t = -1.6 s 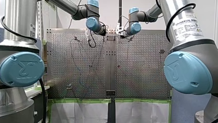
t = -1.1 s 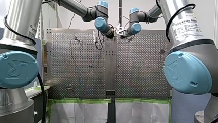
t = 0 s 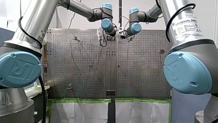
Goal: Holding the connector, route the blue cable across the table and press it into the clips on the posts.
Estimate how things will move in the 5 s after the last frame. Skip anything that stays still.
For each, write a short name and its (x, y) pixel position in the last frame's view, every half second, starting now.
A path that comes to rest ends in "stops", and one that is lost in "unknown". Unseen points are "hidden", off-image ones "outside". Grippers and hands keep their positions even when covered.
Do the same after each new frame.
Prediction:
thin blue cable with connector: (88, 70) (88, 71) (88, 71) (88, 71) (88, 71) (88, 73) (88, 74) (88, 76) (88, 77) stops
robot's left gripper: (114, 33) (113, 37) (113, 40) (112, 40) (112, 40) (112, 44) (113, 48) (111, 54) (108, 60) (110, 64) (112, 68)
robot's right gripper: (121, 37) (122, 37) (122, 37) (122, 37) (122, 37) (122, 42) (124, 49) stops

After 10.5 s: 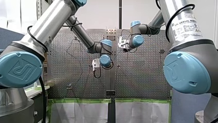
robot's right gripper: (124, 50) (124, 50) (124, 50) (124, 50) (124, 50) (124, 50) (124, 50) (125, 51) (125, 52) (126, 55) (126, 56)

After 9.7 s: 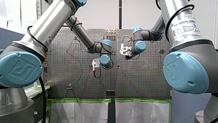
robot's left gripper: (109, 64) (109, 64) (109, 64) (109, 64) (109, 64) (109, 62) (110, 62) (111, 61) (109, 66) (110, 66) (113, 68)
robot's right gripper: (126, 57) (126, 57) (126, 57) (126, 57) (126, 58) (125, 65) (125, 64) (124, 57) (125, 63) (126, 64) (128, 65)

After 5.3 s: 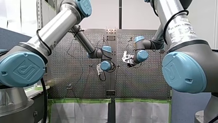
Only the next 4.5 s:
thin blue cable with connector: (90, 74) (90, 73) (90, 73) (90, 73) (91, 72) (92, 71) (93, 70) stops
robot's left gripper: (113, 66) (114, 69) (113, 67) (112, 69) (114, 68) (118, 66) (129, 63) (129, 64) (130, 68) (132, 66)
robot's right gripper: (128, 65) (131, 64) (132, 66) (133, 66) (136, 62) (135, 62) (135, 62) (136, 62) stops

